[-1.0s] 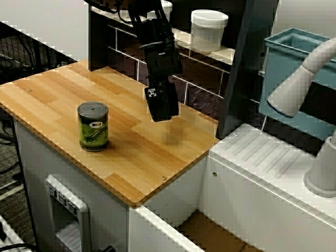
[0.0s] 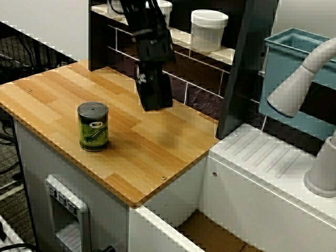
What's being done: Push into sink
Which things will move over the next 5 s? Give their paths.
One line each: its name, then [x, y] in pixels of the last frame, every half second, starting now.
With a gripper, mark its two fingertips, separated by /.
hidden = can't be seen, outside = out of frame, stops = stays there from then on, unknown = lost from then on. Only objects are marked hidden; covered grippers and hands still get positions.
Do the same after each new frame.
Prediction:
green labeled tin can: [93, 127] [93, 127] [93, 127] [93, 127] [93, 127] [94, 127] [120, 131] [150, 138] [180, 146] [202, 187] [213, 226]
black robot gripper: [152, 109]/[165, 106] [119, 106]/[136, 102] [86, 102]/[107, 98] [53, 98]/[79, 94] [51, 114]/[72, 106] [66, 121]/[85, 113] [96, 129]/[112, 122] [127, 139]/[140, 131] [157, 148]/[169, 141] [177, 160]/[189, 154] [183, 169]/[198, 162]

